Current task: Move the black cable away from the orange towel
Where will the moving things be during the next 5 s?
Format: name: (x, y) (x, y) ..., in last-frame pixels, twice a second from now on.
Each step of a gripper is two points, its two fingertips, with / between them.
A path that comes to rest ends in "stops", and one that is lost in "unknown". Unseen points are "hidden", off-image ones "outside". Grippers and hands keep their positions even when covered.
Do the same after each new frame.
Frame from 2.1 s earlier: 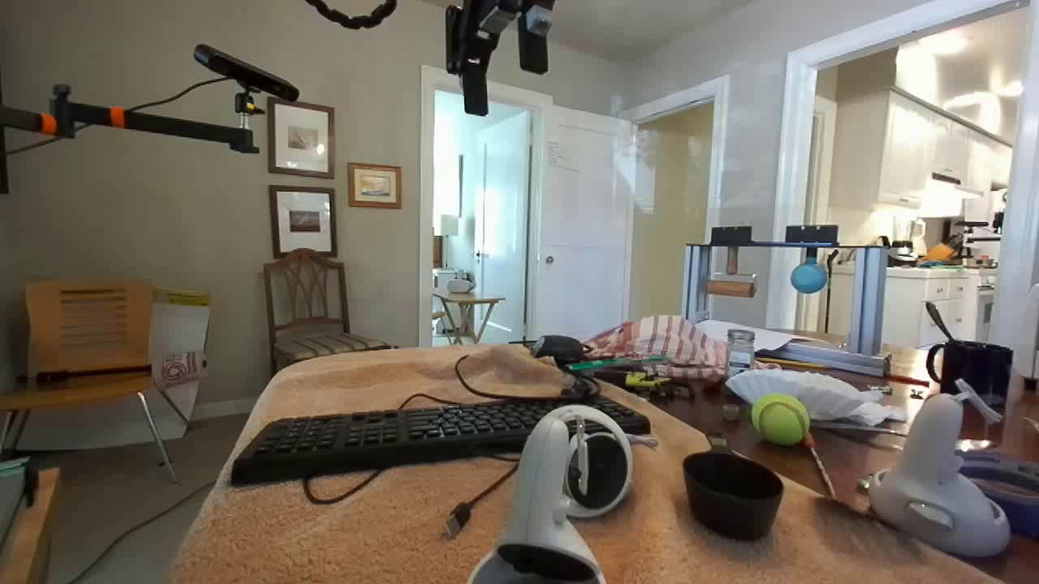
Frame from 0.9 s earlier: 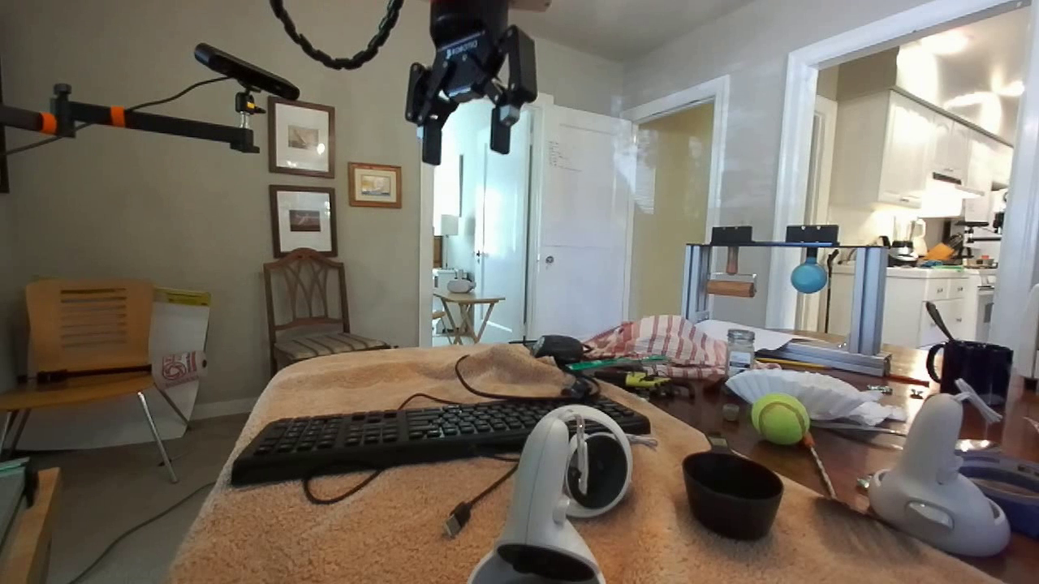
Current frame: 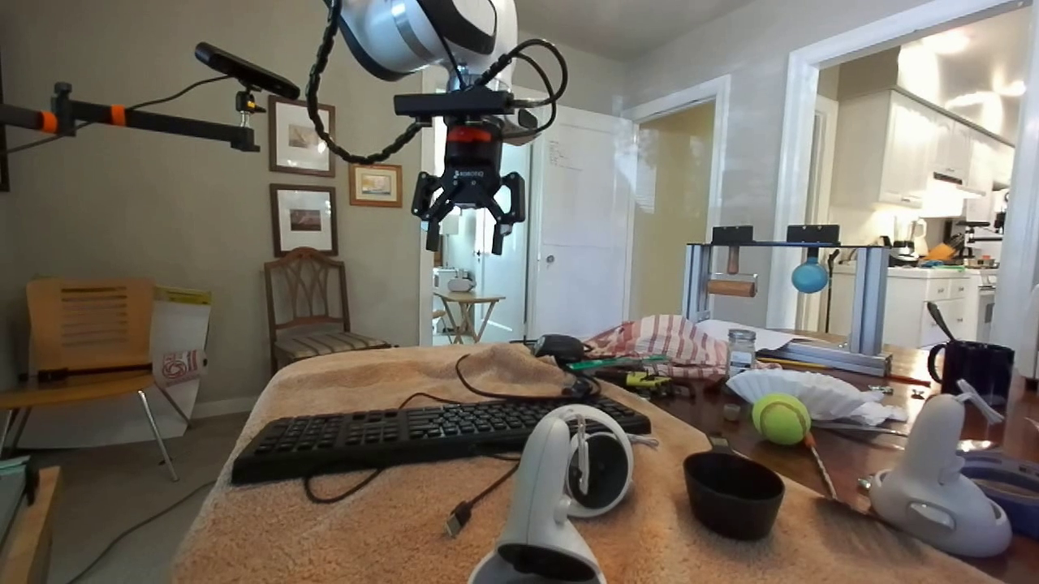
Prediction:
black power cable: (528, 378) (528, 378) (528, 378) (528, 378) (528, 378) (528, 378) (528, 378) (528, 378) (528, 378) (526, 371) (528, 353)
gripper: (495, 255)/(435, 252) (510, 266)/(451, 263) (541, 315)/(485, 308) (554, 341)/(507, 330) (560, 336)/(509, 319) (594, 341)/(540, 328) (628, 371)/(571, 356) (619, 397)/(576, 383) (595, 407)/(566, 397) (579, 396)/(565, 391) (591, 348)/(577, 347)

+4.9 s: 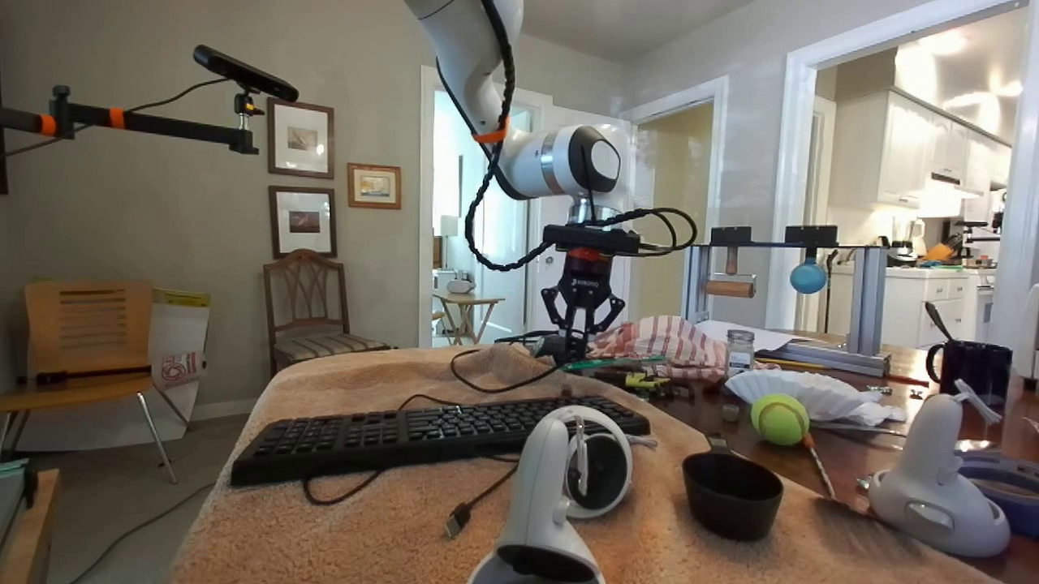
black power cable: (521, 355) (547, 346) (556, 353) (537, 338) (526, 324) (526, 322) (547, 319) (594, 317) (657, 320) (671, 343) (662, 361)
gripper: (583, 358)/(569, 356) (620, 333)/(607, 334) (628, 349)/(614, 348) (592, 327)/(580, 322) (564, 300)/(554, 293) (558, 304)/(548, 299) (587, 298)/(577, 297) (644, 279)/(633, 280) (729, 265)/(714, 270) (680, 282)/(642, 294) (628, 287)/(584, 289)

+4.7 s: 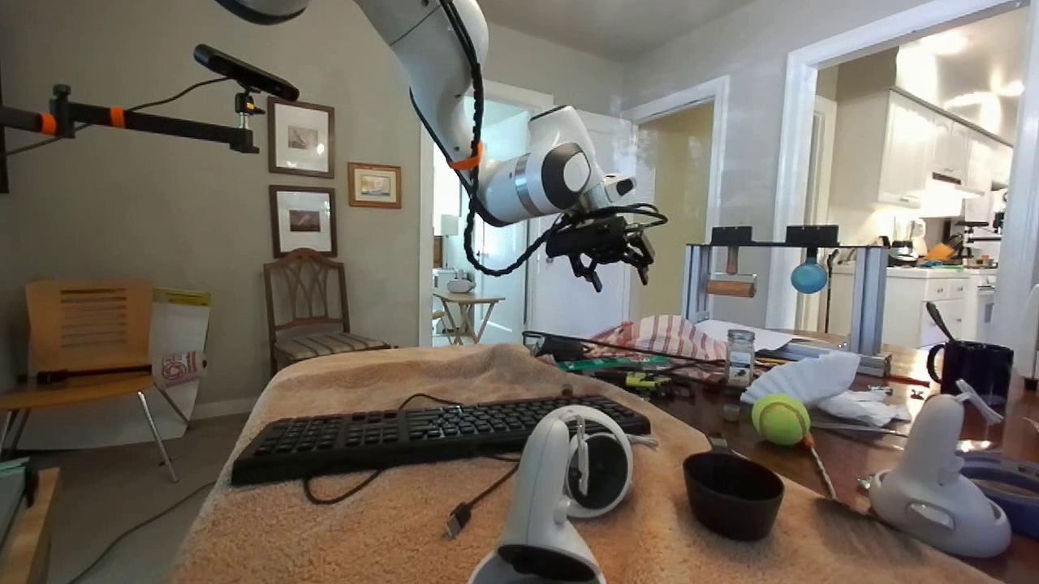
gripper: (646, 282)/(603, 290) (618, 298)/(573, 294) (616, 315)/(574, 309) (654, 307)/(614, 307) (652, 328)/(611, 324) (658, 325)/(616, 322) (683, 329)/(642, 329) (677, 351)/(639, 351) (673, 361)/(645, 361) (686, 338)/(644, 340) (713, 335)/(666, 345)

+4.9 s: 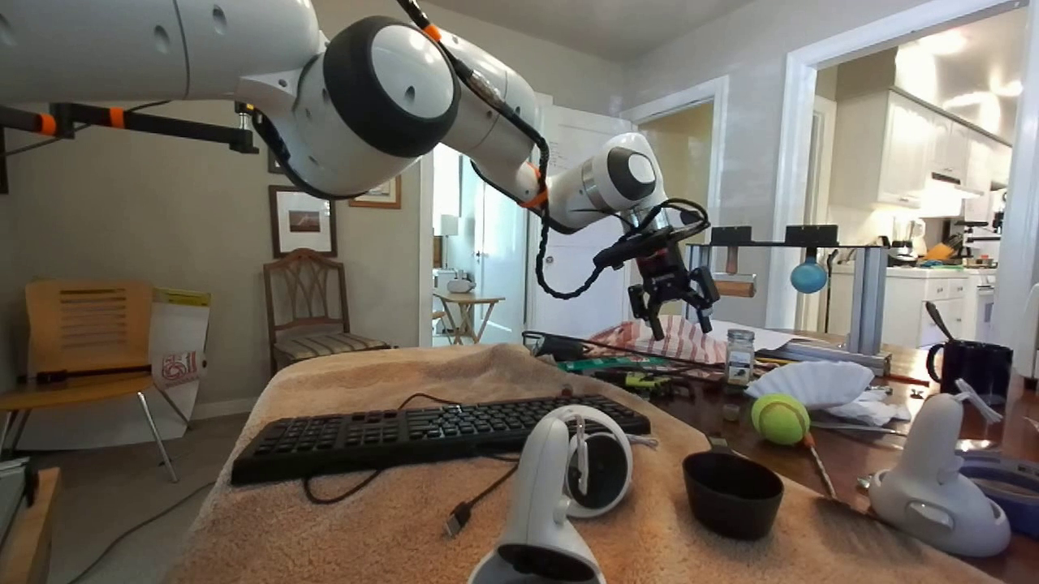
white coffee filter: (810, 386) (810, 386) (810, 386) (810, 386) (810, 386) (810, 386) (810, 386) (810, 386) (810, 386) (803, 383) (790, 379)
gripper: (708, 332)/(663, 340) (714, 349)/(662, 359) (703, 366)/(646, 374) (688, 361)/(636, 373) (685, 359)/(642, 373) (689, 370)/(671, 378) (684, 373)/(677, 376) (685, 354)/(651, 371) (688, 352)/(645, 373) (680, 372)/(657, 384) (669, 384)/(667, 385)

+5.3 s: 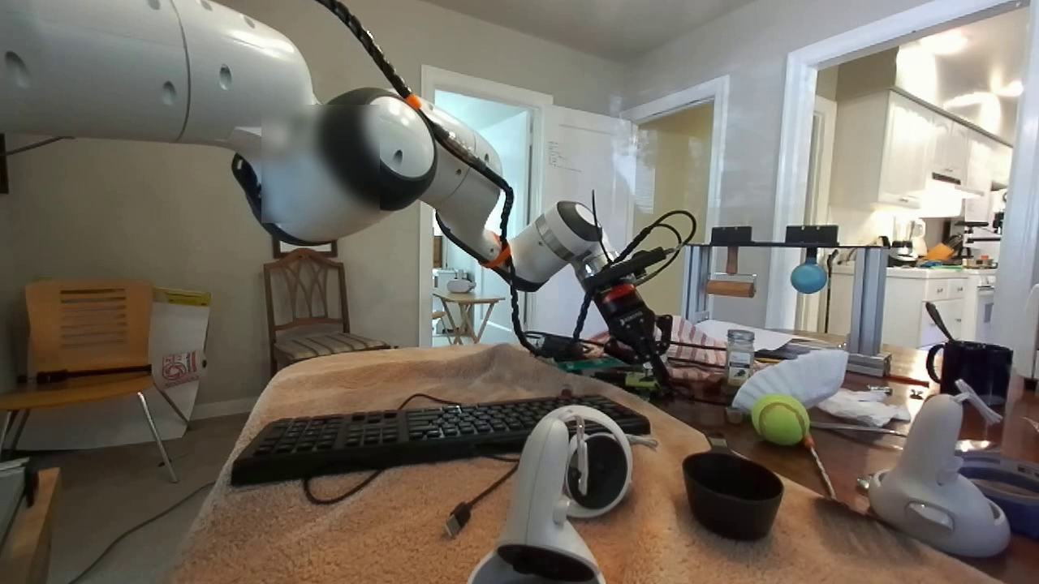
black power cable: (664, 363) (678, 340) (693, 316) (716, 291) (705, 286) (729, 273) (738, 290) (718, 298) (700, 300) (680, 313) (659, 328)
small glass spice jar: (740, 354) (739, 355) (737, 357) (737, 357) (737, 357) (737, 357) (737, 357) (737, 357) (724, 371) (716, 383) (708, 394)
gripper: (668, 378)/(666, 379) (654, 298)/(652, 299) (679, 238)/(677, 239) (710, 206)/(707, 207) (702, 199)/(700, 200) (737, 182)/(735, 183) (749, 203)/(747, 204) (708, 215)/(705, 216) (677, 216)/(675, 217) (663, 232)/(661, 232) (661, 273)/(648, 274)

